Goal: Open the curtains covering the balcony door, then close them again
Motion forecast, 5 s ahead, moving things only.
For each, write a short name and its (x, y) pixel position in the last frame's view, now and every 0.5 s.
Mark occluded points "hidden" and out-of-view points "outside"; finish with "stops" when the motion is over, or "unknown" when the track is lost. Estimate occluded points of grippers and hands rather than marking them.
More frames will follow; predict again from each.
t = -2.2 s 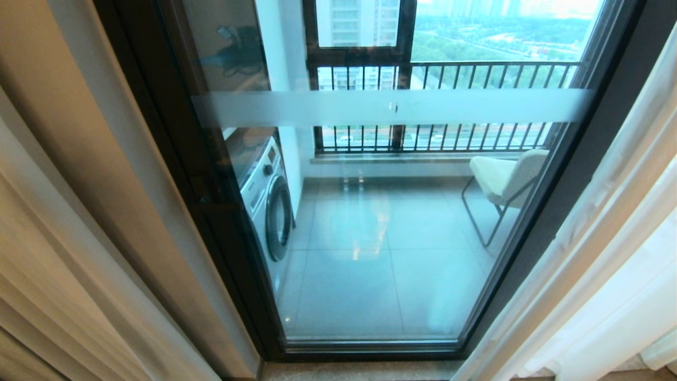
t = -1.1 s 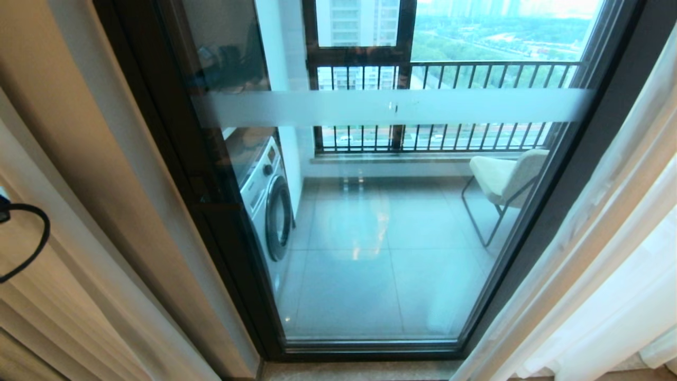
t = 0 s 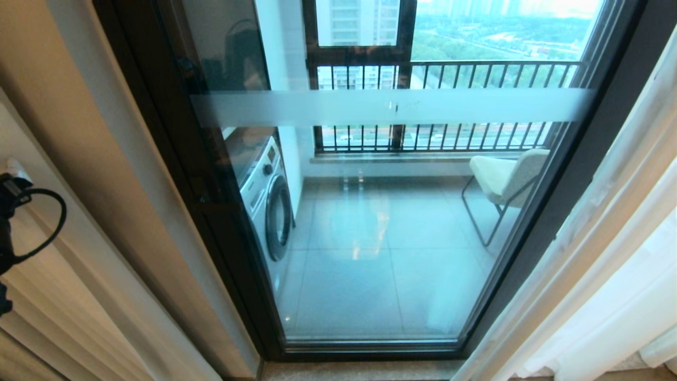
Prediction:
white sheer curtain: (70, 282) (71, 280) (72, 279) (72, 278) (71, 278) (70, 278) (70, 278) (71, 277) (72, 274) (73, 268) (75, 258)
robot's left gripper: outside outside outside outside outside outside outside outside outside (21, 116) (38, 126)

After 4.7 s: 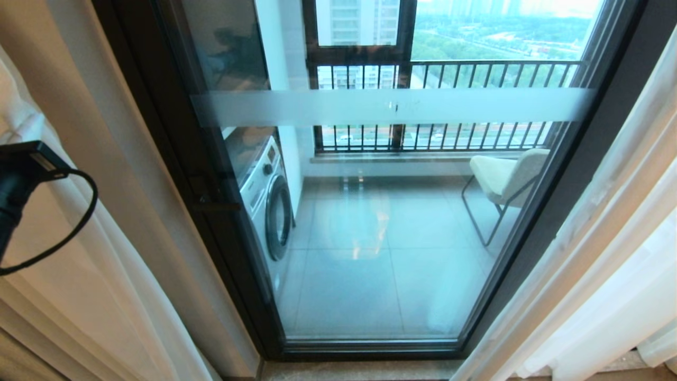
white sheer curtain: (74, 265) (76, 253) (79, 245) (83, 243) (79, 239) (79, 231) (84, 225) (91, 219) (102, 217) (108, 216) (108, 216)
robot's left gripper: (25, 124) (44, 125) (53, 124) (58, 125) (63, 127) (65, 126) (72, 116) (91, 98) (104, 86) (115, 93) (114, 90)

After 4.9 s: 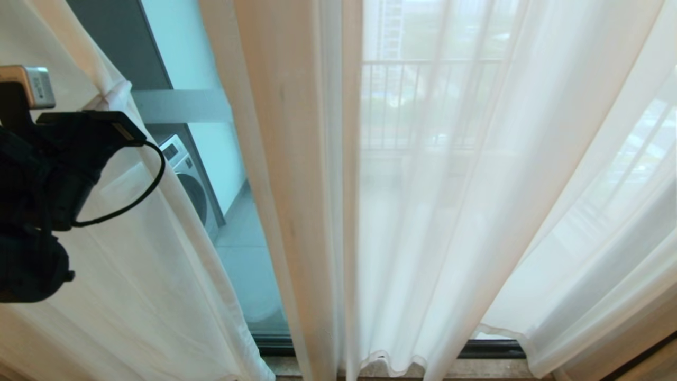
white sheer curtain: (108, 216) (110, 216) (109, 215) (110, 212) (117, 205) (129, 196) (146, 188) (173, 185) (200, 182) (229, 180) (261, 180)
robot's left gripper: (115, 91) (114, 89) (113, 90) (121, 79) (122, 46) outside outside outside outside outside (560, 32)

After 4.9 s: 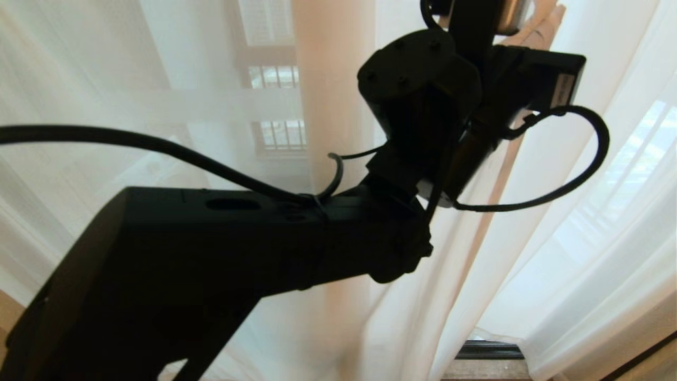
white sheer curtain: (259, 180) (275, 181) (291, 182) (289, 184) (254, 183) (229, 182) (214, 182) (210, 182) (207, 183) (196, 184) (184, 184)
robot's left gripper: (551, 24) (598, 71) (599, 118) (584, 119) (526, 72) (473, 49) (430, 44) (418, 39) (408, 32) (407, 15) (410, 9)

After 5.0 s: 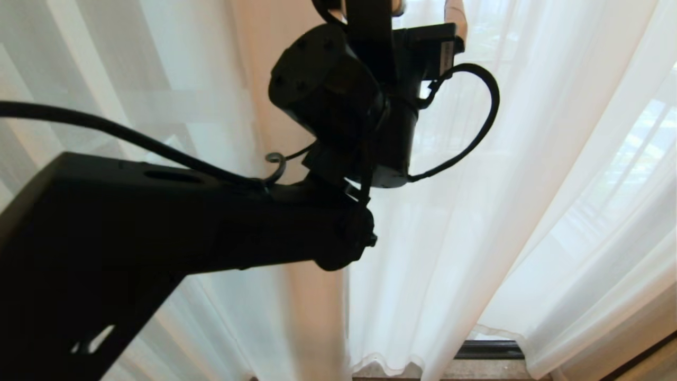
white sheer curtain: (184, 184) (180, 184) (156, 190) (139, 195) (131, 197) stops
robot's left gripper: (410, 9) (376, 12) (336, 64) (307, 55) (294, 40) (222, 138) (102, 242) (35, 361) outside stops

